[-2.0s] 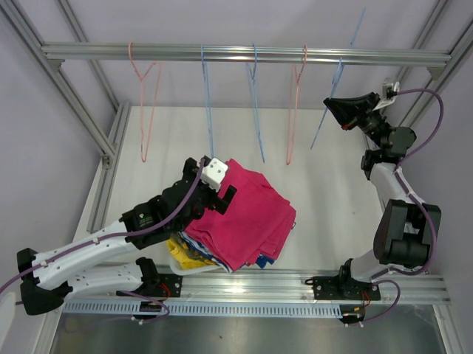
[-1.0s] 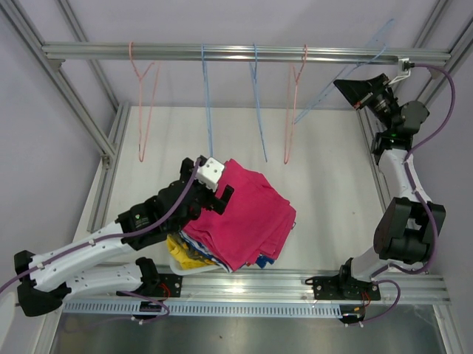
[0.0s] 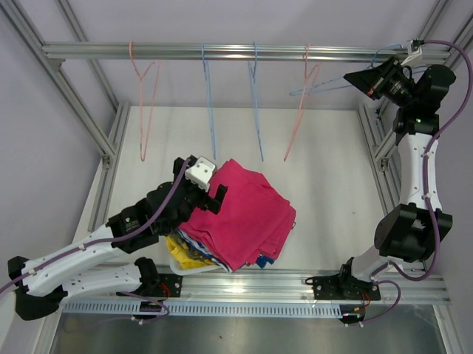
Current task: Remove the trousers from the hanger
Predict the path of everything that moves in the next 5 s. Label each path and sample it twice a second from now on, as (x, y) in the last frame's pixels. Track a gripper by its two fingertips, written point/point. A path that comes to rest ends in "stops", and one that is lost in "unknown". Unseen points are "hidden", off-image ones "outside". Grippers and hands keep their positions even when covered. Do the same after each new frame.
blue wire hanger: (366, 78) (358, 95) (345, 126) (330, 164) (281, 168) (291, 171) (293, 167) stops
pink wire hanger: (302, 101) (300, 102) (300, 102) (303, 102) (301, 72) (306, 79) (299, 81) stops
robot's left gripper: (199, 169)/(226, 186) (200, 169)/(226, 186) (201, 170)/(228, 187) (203, 172)/(229, 189) (203, 172)/(229, 189) (204, 173)/(230, 190) (206, 173)/(231, 191) stops
robot's right gripper: (346, 76)/(346, 76) (343, 98)/(343, 98) (343, 124)/(343, 124) (343, 150)/(343, 150) (331, 168)/(331, 168) (324, 191)/(332, 192) (316, 169)/(330, 170) (311, 154)/(325, 148) (306, 162)/(319, 156) (301, 169)/(313, 164) (306, 165)/(318, 159)

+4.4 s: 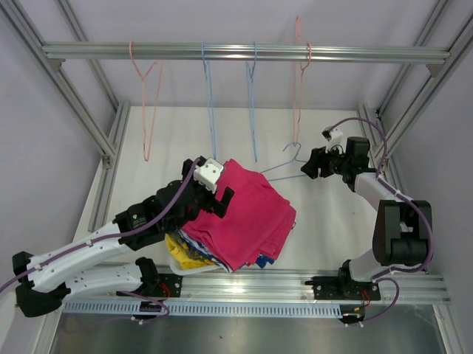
blue wire hanger: (294, 167) (295, 168) (296, 168) (296, 166) (288, 155) (283, 160) (278, 157) (280, 150) (292, 142) (317, 133) (337, 114)
pink wire hanger: (299, 81) (299, 81) (299, 81) (299, 81) (309, 71) (307, 76) (293, 97) (293, 101) (299, 102) stops
robot's right gripper: (301, 169)/(313, 164) (304, 167)/(317, 161) (307, 165)/(319, 156) (304, 163)/(314, 155) (302, 162)/(302, 162) (296, 169)/(296, 169) (290, 172)/(290, 172) (290, 163)/(290, 163) (298, 158)/(298, 158) (317, 155)/(317, 155) (339, 136)/(339, 136)

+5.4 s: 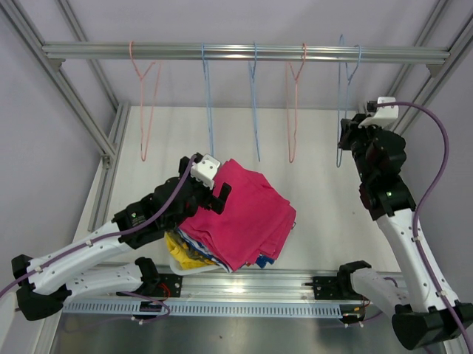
blue wire hanger: (347, 100) (350, 98) (350, 95) (348, 92) (345, 89) (343, 85) (344, 91) (345, 100) stops
robot's left gripper: (204, 171)/(230, 188) (205, 172)/(230, 188) (205, 172)/(230, 188) (204, 172)/(230, 188) (204, 172)/(230, 188) (204, 171)/(230, 188) (203, 171)/(229, 188) (198, 169)/(225, 185) (159, 162)/(190, 173) (114, 181)/(143, 182) (125, 189)/(153, 189)
robot's right gripper: (345, 120)/(345, 120) (350, 118)/(350, 118) (344, 116)/(344, 116) (342, 116)/(342, 116) (349, 112)/(349, 112) (342, 106)/(342, 106) (342, 115)/(342, 115) (343, 135)/(364, 136) (343, 142)/(374, 142) (330, 173)/(358, 169) (331, 194)/(359, 189)

